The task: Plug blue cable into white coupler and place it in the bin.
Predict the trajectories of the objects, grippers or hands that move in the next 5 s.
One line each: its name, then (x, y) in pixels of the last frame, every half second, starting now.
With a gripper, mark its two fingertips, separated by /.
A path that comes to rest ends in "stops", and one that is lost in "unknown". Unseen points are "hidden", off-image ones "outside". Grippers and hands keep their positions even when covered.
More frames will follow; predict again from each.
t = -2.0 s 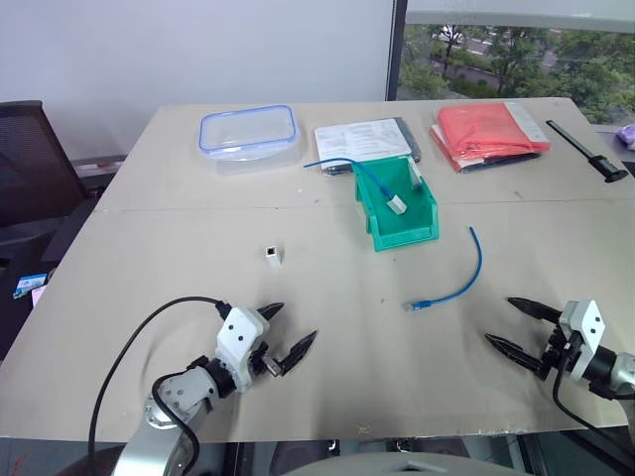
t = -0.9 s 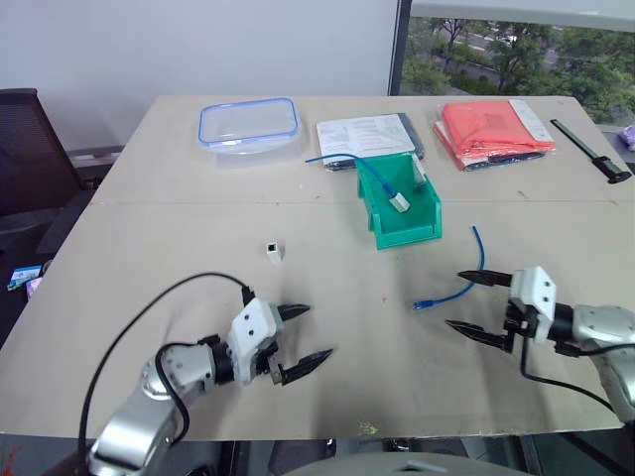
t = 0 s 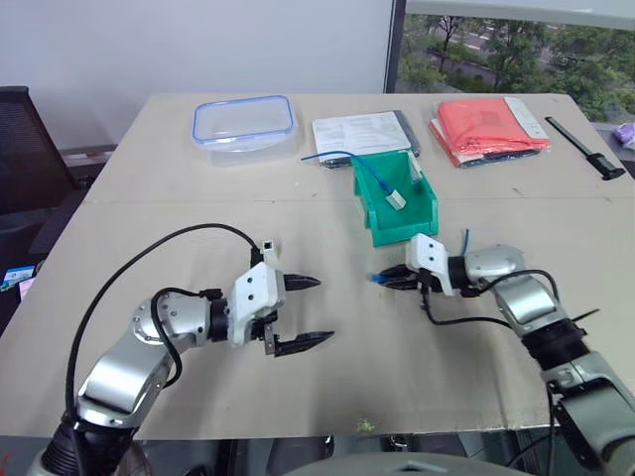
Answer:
blue network cable: (435, 267) (429, 272) (429, 272) (450, 264) (464, 258) (482, 263) (490, 243) (498, 223) (496, 225) (490, 229) (454, 219)
white coupler: (274, 251) (274, 251) hidden hidden (274, 251) (274, 251) (274, 251) hidden (275, 250) (284, 244) (316, 242)
left gripper: (321, 283)/(335, 332) (349, 250)/(362, 292) (363, 266)/(367, 288) (400, 274)/(404, 285) (422, 281)/(425, 285) (427, 283)/(432, 288) (394, 259)/(404, 270) (274, 210)/(300, 216) (252, 253)/(293, 256) (277, 240)/(301, 238) (312, 240)/(326, 240)
right gripper: (378, 284)/(379, 274) (398, 303)/(407, 260) (434, 317)/(453, 276) (427, 302)/(444, 272) (424, 281)/(434, 257) (435, 268)/(439, 262) (445, 246)/(449, 241) (456, 226)/(459, 221) (452, 229)/(455, 224) (443, 235)/(446, 229) (405, 233)/(408, 227)

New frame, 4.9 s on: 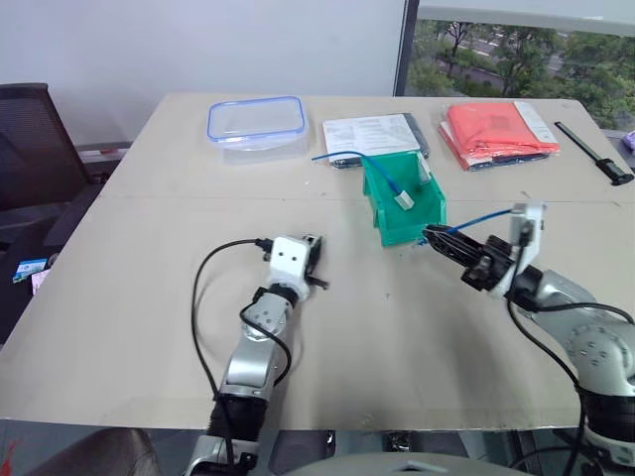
blue network cable: (467, 223) (399, 204) (400, 208) (399, 212) (384, 204) (370, 196) (372, 201) (374, 206) (380, 205) (390, 199) (400, 184)
white coupler: (311, 241) (339, 247) (342, 248) (343, 249) (341, 250) (338, 251) (336, 253) (336, 255) (341, 255) (353, 248) (377, 232)
left gripper: (307, 239)/(320, 238) (334, 244)/(347, 247) (337, 245)/(349, 249) (338, 246)/(350, 250) (336, 247)/(348, 251) (334, 248)/(345, 252) (332, 250)/(343, 255) (332, 252)/(343, 257) (337, 252)/(347, 257) (339, 241)/(353, 249) (338, 216)/(363, 231)
right gripper: (423, 233)/(426, 227) (334, 235)/(339, 226) (336, 242)/(341, 233) (337, 247)/(342, 238) (333, 246)/(337, 238) (329, 246)/(332, 237) (329, 248)/(332, 239) (329, 250)/(333, 242) (334, 250)/(338, 243) (351, 232)/(359, 222) (385, 186)/(404, 169)

